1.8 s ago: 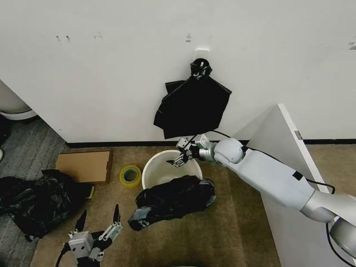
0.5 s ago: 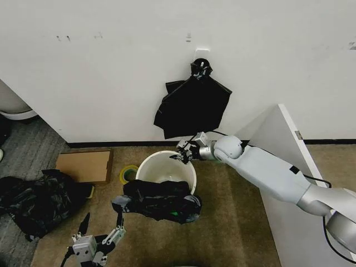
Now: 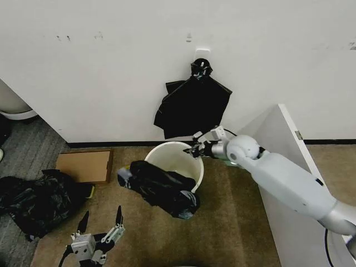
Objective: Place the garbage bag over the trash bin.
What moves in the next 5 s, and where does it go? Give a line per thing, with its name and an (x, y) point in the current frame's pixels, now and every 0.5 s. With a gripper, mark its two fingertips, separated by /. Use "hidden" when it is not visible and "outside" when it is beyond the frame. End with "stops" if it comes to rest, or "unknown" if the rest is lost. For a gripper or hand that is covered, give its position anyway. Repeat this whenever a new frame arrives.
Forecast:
white plastic trash bin: (174, 172) (187, 175) (188, 175) (185, 178) (181, 182) (180, 183) (181, 184) stops
black garbage bag: (160, 187) (172, 182) (169, 178) (166, 181) (163, 185) (162, 187) (163, 188) (164, 189) stops
robot's left gripper: (91, 212)/(120, 207) (92, 206)/(122, 202) (94, 201)/(124, 197) (95, 201)/(125, 198) (95, 203)/(125, 199) (96, 203)/(125, 199) (95, 204)/(125, 200) (96, 208)/(125, 204) (99, 210)/(127, 206) (101, 208)/(129, 204) (102, 206)/(129, 202)
robot's right gripper: (184, 151)/(184, 151) (205, 156)/(205, 156) (211, 162)/(211, 162) (205, 167)/(205, 166) (203, 173)/(203, 173) (207, 175)/(202, 174) (226, 171)/(208, 171) (202, 169)/(181, 184) (173, 174)/(154, 194) (166, 176)/(155, 190) (165, 183)/(163, 186)

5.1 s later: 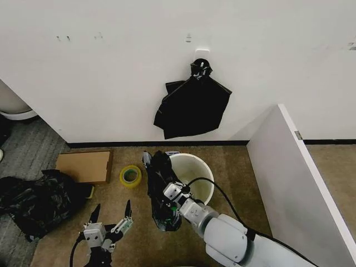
robot's left gripper: (103, 205)/(130, 202) (117, 198)/(142, 198) (139, 196)/(161, 199) (143, 194)/(164, 196) (151, 194)/(171, 195) (153, 188)/(172, 189) (156, 183)/(173, 182) (156, 186)/(171, 185) (152, 187)/(166, 185) (156, 186)/(160, 186) (152, 186)/(153, 186)
robot's right gripper: (165, 184)/(164, 185) (167, 184)/(167, 184) (168, 184)/(168, 184) (168, 184)/(168, 184) (169, 185)/(169, 186) (174, 182)/(174, 182) (176, 180)/(176, 180) (177, 181)/(177, 181) (176, 182)/(176, 182) (175, 182)/(175, 182) (174, 185)/(174, 185)

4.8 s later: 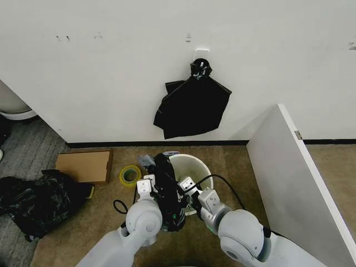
white plastic trash bin: (182, 185) (172, 188) (165, 189) (164, 190) (163, 194) (159, 190) (158, 190) (158, 189) (160, 191) (163, 194) (167, 198)
black garbage bag: (167, 191) (160, 188) (157, 185) (161, 185) (165, 186) (162, 183) (163, 182) (163, 182) (165, 184) (169, 187) (173, 191)
robot's left gripper: (155, 186)/(156, 186) (144, 185)/(145, 185) (137, 180)/(137, 180) (137, 187)/(137, 187) (135, 191)/(135, 191) (128, 188)/(128, 188) (126, 188)/(126, 188) (127, 186)/(128, 186) (132, 189)/(132, 189) (136, 190)/(136, 190) (139, 193)/(139, 193)
robot's right gripper: (174, 184)/(174, 184) (176, 178)/(176, 178) (187, 170)/(187, 170) (202, 170)/(202, 170) (210, 172)/(210, 172) (213, 179)/(213, 179) (210, 176)/(208, 177) (208, 174)/(195, 187) (192, 165)/(183, 187) (185, 170)/(182, 189) (174, 183)/(174, 193)

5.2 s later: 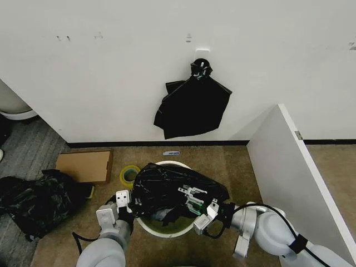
white plastic trash bin: (168, 199) (170, 201) (172, 203) (173, 201) (172, 195) (167, 190) (163, 187) (160, 184) (162, 185) stops
black garbage bag: (174, 192) (178, 194) (182, 195) (184, 195) (181, 192) (175, 186) (169, 182) (164, 177) (167, 178) stops
robot's left gripper: (140, 194)/(140, 194) (140, 193)/(140, 193) (144, 189)/(144, 189) (146, 185)/(146, 185) (148, 179)/(148, 179) (142, 177)/(142, 177) (135, 180)/(136, 180) (134, 180)/(134, 180) (137, 181)/(137, 181) stops
robot's right gripper: (173, 187)/(173, 192) (176, 186)/(176, 186) (183, 169)/(183, 169) (197, 158)/(197, 158) (206, 163)/(206, 164) (208, 163)/(206, 165) (215, 150)/(203, 160) (185, 178)/(168, 209) (181, 190)/(171, 213) (180, 192)/(174, 203) (178, 199)/(178, 199)

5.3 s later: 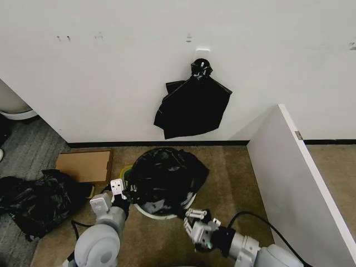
white plastic trash bin: (163, 183) (160, 179) (159, 178) (157, 178) (147, 173) (148, 172) (153, 174) (154, 173) (154, 173) stops
black garbage bag: (166, 180) (159, 182) (157, 183) (155, 180) (146, 174) (146, 172) (150, 174) (151, 174) (153, 174) (155, 174) (158, 174)
robot's left gripper: (138, 182)/(138, 182) (134, 177)/(134, 177) (135, 181)/(135, 181) (134, 182)/(134, 181) (120, 175)/(121, 175) (118, 171)/(118, 171) (125, 173)/(125, 173) (126, 172)/(126, 172) (125, 173)/(125, 173) (126, 171)/(126, 171) (132, 169)/(133, 169)
robot's right gripper: (177, 202)/(177, 202) (169, 230)/(169, 230) (175, 223)/(175, 223) (185, 214)/(185, 215) (182, 212)/(178, 224) (197, 176)/(181, 198) (190, 181)/(177, 194) (186, 186)/(184, 188) (194, 178)/(194, 178) (203, 176)/(203, 176) (200, 186)/(200, 186)

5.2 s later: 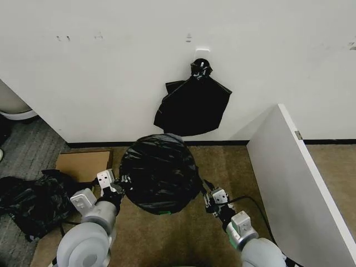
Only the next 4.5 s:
white plastic trash bin: (157, 173) (158, 172) (158, 171) (169, 174) (186, 179) (187, 179) (187, 180) (187, 181) (187, 181) (183, 179)
black garbage bag: (159, 174) (159, 172) (158, 170) (169, 173) (186, 178) (188, 179) (188, 180) (189, 181) (188, 181) (183, 179)
robot's left gripper: (129, 170)/(130, 170) (125, 171)/(125, 171) (127, 169)/(127, 169) (150, 172)/(150, 172) (158, 171)/(158, 171) (159, 170)/(159, 170) (158, 170)/(158, 170) (157, 171)/(158, 171) (158, 170)/(158, 170) (152, 168)/(152, 168)
robot's right gripper: (205, 183)/(201, 185) (216, 182)/(200, 190) (217, 172)/(195, 181) (194, 178)/(186, 180) (191, 183)/(191, 183) (186, 182)/(185, 182) (179, 178)/(179, 178) stops

